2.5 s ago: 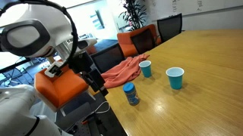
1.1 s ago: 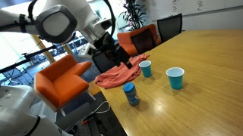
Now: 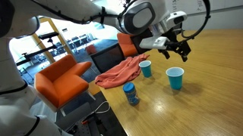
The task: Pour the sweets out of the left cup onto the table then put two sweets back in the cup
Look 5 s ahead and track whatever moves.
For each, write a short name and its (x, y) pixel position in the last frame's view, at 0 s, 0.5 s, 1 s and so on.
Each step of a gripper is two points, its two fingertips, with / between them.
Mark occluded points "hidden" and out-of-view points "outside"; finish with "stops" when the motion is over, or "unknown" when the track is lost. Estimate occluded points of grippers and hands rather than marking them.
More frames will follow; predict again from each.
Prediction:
teal plastic cup: (146, 69) (146, 69) (146, 69) (146, 69) (146, 69) (146, 69) (146, 69) (146, 69) (146, 69) (147, 69) (149, 65)
gripper: (185, 60)/(169, 58) (186, 61)/(170, 59) (185, 62)/(169, 60) (163, 58)/(151, 55) (151, 61)/(140, 58) (151, 64)/(140, 63) (154, 66)/(144, 65) (155, 66)/(146, 65) (153, 67)/(149, 66) (151, 66)/(150, 66) (151, 62)/(151, 62)

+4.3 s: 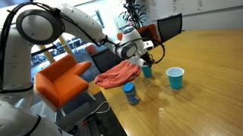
teal plastic cup: (147, 69) (148, 68) (151, 59) (161, 52) (179, 54) (192, 62) (196, 70) (196, 68) (195, 67) (205, 75) (214, 86)
gripper: (151, 67)/(150, 67) (151, 65)/(150, 65) (154, 55)/(153, 55) (165, 45)/(164, 45) (187, 46)/(186, 45) (202, 56)/(201, 56) (201, 61)/(200, 61) (196, 57)/(195, 57) (190, 55)/(190, 56) (197, 59)/(196, 60) (210, 72)/(209, 72)

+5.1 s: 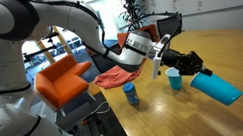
teal plastic cup: (215, 88) (213, 97) (210, 101) (207, 99) (208, 94) (208, 88) (199, 77) (177, 56) (153, 48) (135, 52) (133, 57)
gripper: (210, 74)/(210, 74) (210, 83)/(209, 84) (205, 87)/(204, 88) (201, 84)/(201, 85) (201, 81)/(201, 82) (202, 77)/(202, 78) (204, 63)/(203, 64) (184, 42)/(183, 42) (153, 39)/(153, 39) (135, 48)/(135, 48) (137, 54)/(136, 54)

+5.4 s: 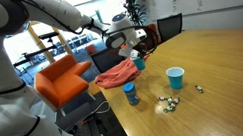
teal plastic cup: (139, 62) (142, 68) (144, 71) (146, 74) stops
gripper: (143, 59)/(142, 58) (146, 65)/(145, 64) (149, 69)/(147, 69) (156, 65)/(147, 64) (164, 50)/(151, 50) (184, 53)/(168, 53) (183, 69)/(167, 66) (179, 85)/(163, 78) (177, 96)/(163, 88) (177, 106)/(163, 97) (181, 111)/(167, 101)

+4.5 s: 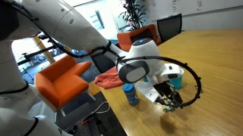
wrapped sweet: (172, 105) (172, 105) (172, 105) (172, 105) hidden hidden hidden (154, 62) (152, 63) (149, 65) (146, 66)
gripper: (177, 106)/(163, 97) (181, 111)/(166, 101) (184, 113)/(169, 103) (182, 110)/(167, 101) (181, 111)/(167, 103) (177, 108)/(172, 105) (177, 102)/(175, 101) (165, 69)/(163, 68) (145, 60)/(144, 60) (142, 65)/(141, 65) (146, 67)/(139, 66)

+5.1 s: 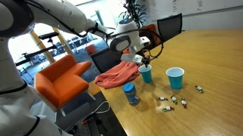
wrapped sweet: (162, 99) (162, 99) (162, 99) (162, 99) (162, 99) (162, 99) (162, 99) (162, 96) (158, 89) (148, 74) (141, 64)
gripper: (147, 66)/(139, 65) (156, 57)/(143, 57) (171, 75)/(157, 71) (163, 92)/(153, 85) (163, 97)/(153, 88) (165, 101)/(156, 92) (165, 103)/(158, 95) (163, 100)/(161, 98) (161, 89)/(159, 87) (148, 66)/(146, 64) (141, 65)/(139, 64)

